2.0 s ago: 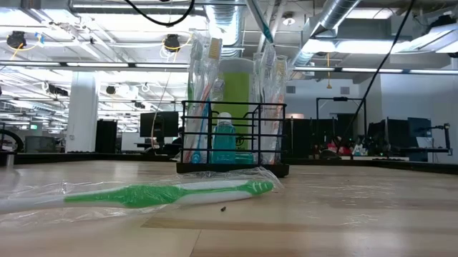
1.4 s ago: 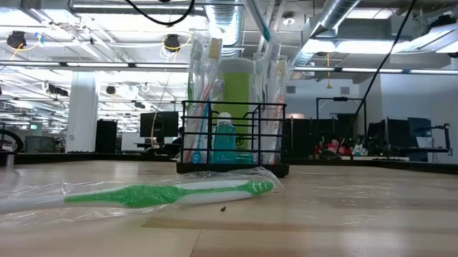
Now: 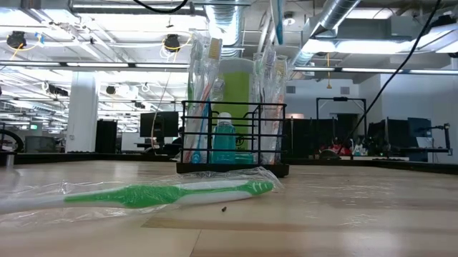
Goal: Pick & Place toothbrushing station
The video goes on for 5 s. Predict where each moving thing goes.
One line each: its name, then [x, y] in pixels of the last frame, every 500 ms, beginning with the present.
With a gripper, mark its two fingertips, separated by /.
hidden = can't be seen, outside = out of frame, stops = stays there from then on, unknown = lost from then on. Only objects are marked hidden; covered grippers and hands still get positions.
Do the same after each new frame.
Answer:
blue and white wrapped toothbrush: [276, 13] [283, 23] [280, 34] [274, 50] [273, 64] [272, 79] [272, 87] [273, 91] [274, 95] stops
robot's right gripper: outside outside [259, 7]/[259, 7] [260, 24]/[260, 24] [258, 32]/[258, 32] [252, 56]/[252, 56] [252, 62]/[252, 62] [251, 72]/[251, 73] [254, 66]/[255, 69] [256, 62]/[259, 67] [256, 56]/[261, 65]

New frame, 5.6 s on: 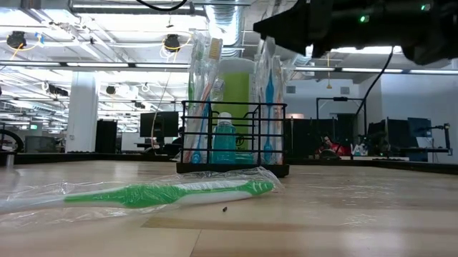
robot's right gripper: [255, 30]/[261, 38] outside/[273, 7] outside outside outside/[252, 1] [212, 61]/[196, 72] [160, 121]/[148, 124] [138, 137]/[129, 138] [102, 137]/[98, 139] [110, 145]/[105, 146] [127, 196]/[120, 189]

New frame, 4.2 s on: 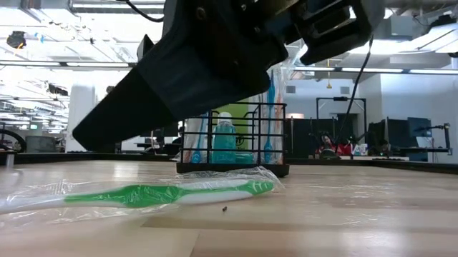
green and white wrapped toothbrush: [130, 196] [128, 198] [130, 198] [133, 191] [124, 116] [192, 37] hidden [306, 1] [301, 3] [297, 6] [295, 9]
robot's right gripper: [103, 138]/[99, 140] [117, 153]/[112, 152] [129, 210]/[122, 201] [130, 201]/[129, 200] [75, 134]/[75, 134] outside outside outside outside outside outside

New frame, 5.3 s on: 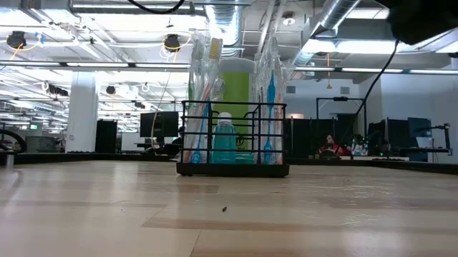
green and white wrapped toothbrush: hidden hidden hidden hidden hidden hidden hidden hidden [172, 13] [181, 34] [192, 63]
robot's left gripper: outside outside outside outside outside outside outside outside [173, 9]/[173, 9] [181, 45]/[181, 44] [194, 61]/[194, 61]

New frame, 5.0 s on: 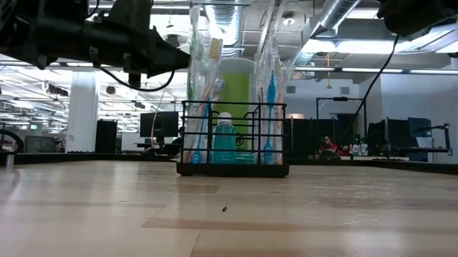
green and white wrapped toothbrush: [192, 63] [193, 76] [193, 88] [191, 91] [192, 96] stops
robot's left gripper: [194, 61]/[194, 61] [196, 70]/[196, 69] [196, 88]/[196, 88] [192, 91]/[192, 91] [192, 108]/[192, 108] [192, 108]/[194, 105] [190, 89]/[193, 86] [182, 71]/[184, 67] [157, 63]/[157, 58] [156, 71]/[156, 66] [151, 72]/[149, 68]
robot's right gripper: outside outside outside outside outside outside outside outside [248, 8]/[248, 8] [268, 29]/[267, 29] [286, 51]/[286, 51]

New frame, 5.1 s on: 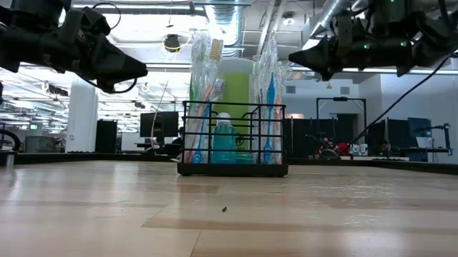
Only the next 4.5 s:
robot's left gripper: [148, 73]/[147, 68] [139, 69]/[137, 65] [131, 68]/[129, 64] [122, 72]/[121, 68] [120, 75]/[118, 71] [123, 81]/[121, 77] [123, 89]/[122, 86] [125, 90]/[126, 88] stops
robot's right gripper: [288, 56]/[288, 56] [303, 52]/[303, 52] [311, 61]/[311, 61] [324, 71]/[324, 71] [332, 77]/[332, 77] [333, 83]/[333, 83] stops

